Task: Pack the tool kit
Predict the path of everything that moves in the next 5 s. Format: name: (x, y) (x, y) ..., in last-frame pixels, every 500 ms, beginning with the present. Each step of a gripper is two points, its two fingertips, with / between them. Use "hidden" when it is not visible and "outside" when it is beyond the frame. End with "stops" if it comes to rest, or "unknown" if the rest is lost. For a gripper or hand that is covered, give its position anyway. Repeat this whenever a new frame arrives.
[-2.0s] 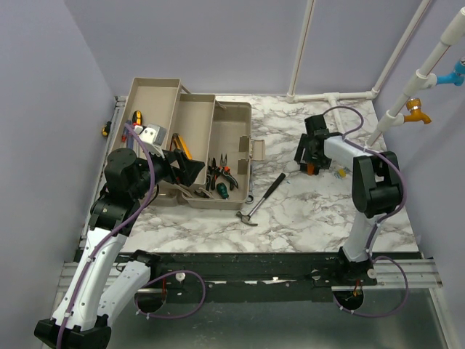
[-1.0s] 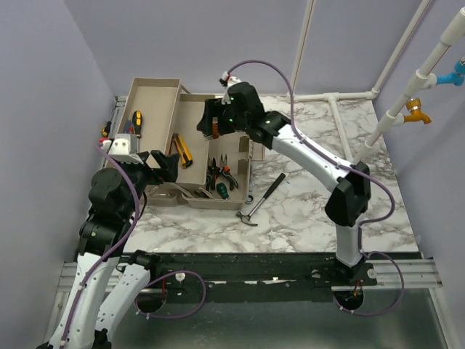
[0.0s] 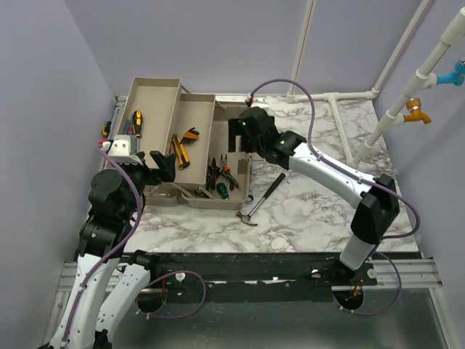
orange and black hex key set: (190, 135) (190, 135) (206, 136) (210, 136) (211, 136) (212, 135) (212, 135) (218, 135) hidden hidden hidden
beige toolbox with translucent lid: (189, 147) (189, 147) (202, 148) (203, 148) (203, 148) (203, 148) (203, 148) (204, 145) (206, 143) (212, 142) (223, 145)
claw hammer with black handle: (262, 200) (262, 200) (269, 205) stops
silver wrench: (250, 176) (250, 176) (267, 173) stops
robot's left gripper: (145, 152)/(174, 153) (150, 152)/(179, 154) (140, 149)/(170, 148) (94, 136)/(112, 118) (121, 161)/(128, 144) (145, 167)/(147, 164) (141, 161)/(141, 161) (136, 153)/(136, 152) (154, 128)/(154, 128) (202, 116)/(203, 116) (236, 117)/(257, 127)
robot's right gripper: (231, 141)/(257, 140) (245, 175)/(255, 175) (268, 167)/(270, 167) (269, 166)/(270, 167) (267, 167)/(268, 167) (266, 167)/(267, 168) (266, 167)/(267, 167) (265, 168)/(266, 168) (258, 172)/(260, 172) (258, 150)/(273, 151) (304, 139)/(326, 148)

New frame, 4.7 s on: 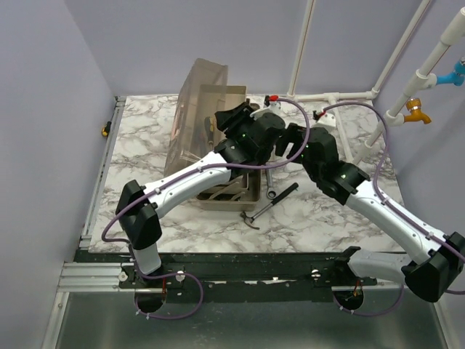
beige toolbox with translucent lid: (217, 142) (228, 147) (230, 148) (230, 148) (228, 148) (226, 148) (227, 149) (226, 149) (225, 148) (219, 146) (220, 147)
robot's left gripper: (217, 113)/(226, 119) (256, 127)/(280, 137) (190, 127)/(217, 124) (191, 134)/(214, 128) (202, 128)/(223, 123) (202, 129)/(222, 125) (204, 130)/(223, 125) (205, 129)/(223, 125) (205, 128)/(223, 125) (198, 125)/(218, 122) (184, 130)/(206, 126)
robot's right gripper: (278, 140)/(299, 145) (306, 142)/(328, 151) (299, 148)/(310, 156) (280, 165)/(280, 166) (258, 158)/(258, 158) (258, 158)/(258, 158) (262, 152)/(262, 152) (269, 153)/(269, 153) (263, 152)/(263, 152) (252, 159)/(252, 159) (282, 135)/(282, 135)

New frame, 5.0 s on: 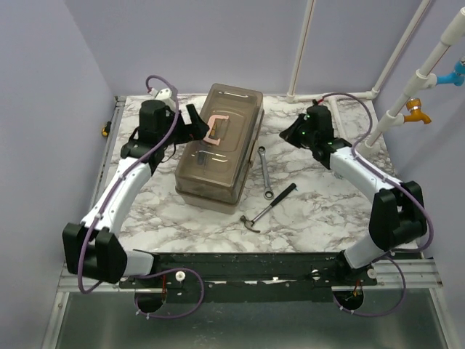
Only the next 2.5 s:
robot's left gripper: (184, 130)/(207, 126) (143, 158)/(166, 149) (136, 161)/(162, 157) (141, 157)/(165, 155) stops
robot's right gripper: (281, 135)/(281, 135) (303, 137)/(322, 144) (318, 148)/(341, 153) (316, 164)/(338, 168) (317, 158)/(340, 163) (317, 158)/(340, 163)

